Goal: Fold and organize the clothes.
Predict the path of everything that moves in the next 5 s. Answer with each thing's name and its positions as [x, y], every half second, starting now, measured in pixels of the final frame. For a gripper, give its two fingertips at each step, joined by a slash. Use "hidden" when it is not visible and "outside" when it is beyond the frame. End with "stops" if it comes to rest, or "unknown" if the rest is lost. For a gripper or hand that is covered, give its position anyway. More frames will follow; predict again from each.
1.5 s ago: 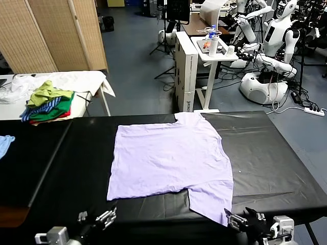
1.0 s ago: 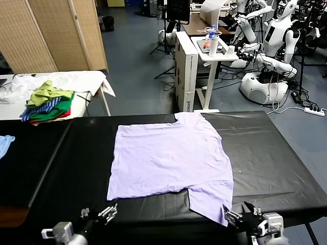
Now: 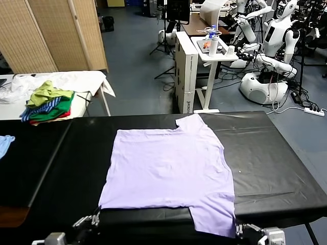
lavender T-shirt: [173, 174] [171, 166] [169, 159] [169, 156] [169, 156] [169, 156] [169, 156] [169, 156] [166, 164] [164, 172] [163, 175]
robot's left gripper: [101, 206]/[103, 205] [98, 191]/[100, 191] [101, 176]/[103, 176] [104, 172]/[106, 172] [105, 173]/[107, 173] [94, 181]/[115, 181] [97, 186]/[115, 185] [109, 182]/[111, 182] [102, 189]/[104, 189] [91, 204]/[93, 204] [75, 210]/[100, 210]
robot's right gripper: [230, 214]/[228, 214] [225, 174]/[224, 174] [222, 156]/[220, 156] [215, 154]/[214, 154] [217, 157]/[210, 158] [235, 168]/[216, 172] [234, 178]/[222, 181] [228, 178]/[226, 179] [233, 189]/[231, 189] [234, 203]/[227, 205] [238, 185]/[217, 193]

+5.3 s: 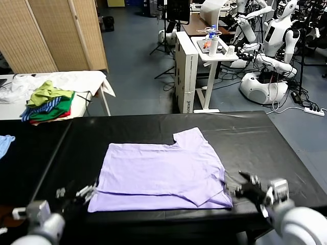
lavender T-shirt: [163, 175] [163, 175] [163, 175] [163, 175] [163, 175] [162, 174] [161, 180] [160, 186] [160, 187] [158, 188] [157, 190]
robot's left gripper: [77, 181]/[100, 179] [89, 148]/[108, 146] [98, 145]/[115, 144] [104, 145]/[118, 144] [114, 144]/[116, 144] [109, 143]/[110, 143] [106, 154]/[108, 154] [101, 173]/[103, 173] [100, 183]/[102, 183] [81, 187]/[102, 187] [86, 172]/[107, 169]
robot's right gripper: [239, 152]/[219, 156] [224, 132]/[207, 135] [214, 134]/[198, 136] [208, 136]/[199, 138] [203, 132]/[202, 133] [210, 133]/[208, 134] [220, 155]/[218, 156] [218, 172]/[216, 173] [217, 174]/[214, 175] [229, 165]/[210, 171] [223, 152]/[205, 154]

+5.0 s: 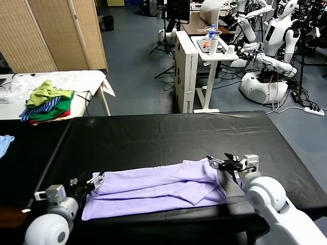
lavender T-shirt: [157, 190] [157, 189] [157, 188] [158, 188] [158, 188] [153, 188] [124, 189] [120, 189] [131, 187] [138, 187] [141, 187]
robot's left gripper: [86, 172]/[107, 169] [94, 174]/[106, 173] [101, 170]/[103, 170] [85, 175]/[105, 173] [86, 189]/[105, 184] [100, 189]/[103, 187] [76, 184]/[79, 184] [55, 179]/[58, 179] [118, 172]/[121, 172] [151, 170]/[153, 170] [162, 171]/[164, 171]
robot's right gripper: [223, 152]/[205, 154] [214, 157]/[207, 157] [213, 157]/[210, 157] [224, 152]/[205, 153] [230, 148]/[211, 149] [231, 145]/[212, 147] [237, 152]/[216, 153] [234, 161]/[214, 162] [241, 172]/[220, 173] [239, 177]/[219, 178] [236, 178]/[216, 180]

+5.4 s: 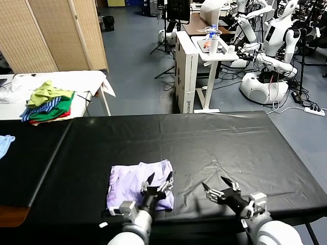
lavender T-shirt: [141, 187] [141, 187] [141, 187] [141, 187] [142, 187] [142, 187] [142, 187] [141, 187] [115, 185] [106, 186] [103, 187]
robot's left gripper: [158, 174]/[175, 173] [118, 162]/[139, 163] [94, 166]/[116, 166] [91, 167]/[113, 168] [91, 171]/[113, 171] [97, 177]/[118, 174] [106, 183]/[125, 177] [114, 181]/[120, 179] [99, 177]/[101, 176] [50, 165]/[53, 165] [70, 162]/[74, 163]
robot's right gripper: [220, 175]/[201, 180] [183, 170]/[167, 186] [156, 179]/[144, 200] [152, 187]/[151, 189] [171, 190]/[164, 200] [190, 184]/[172, 198] [203, 177]/[184, 188] [205, 175]/[186, 185] [211, 170]/[192, 178] [213, 166]/[194, 172] [215, 167]/[195, 174]

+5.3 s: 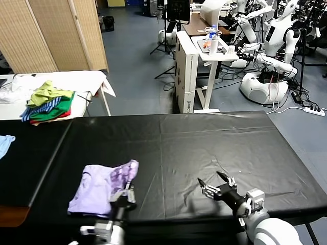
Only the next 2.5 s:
lavender T-shirt: [102, 188] [112, 191] [127, 190] [142, 187] [152, 186] [155, 185]
robot's left gripper: [120, 175]/[123, 175] [136, 174]/[158, 178] [97, 164]/[122, 168] [90, 167]/[115, 169] [92, 173]/[116, 174] [91, 187]/[115, 187]
robot's right gripper: [218, 169]/[198, 175] [193, 179]/[175, 184] [157, 190]/[139, 196] [155, 192]/[153, 192] [184, 179]/[182, 180] [208, 171]/[188, 181]

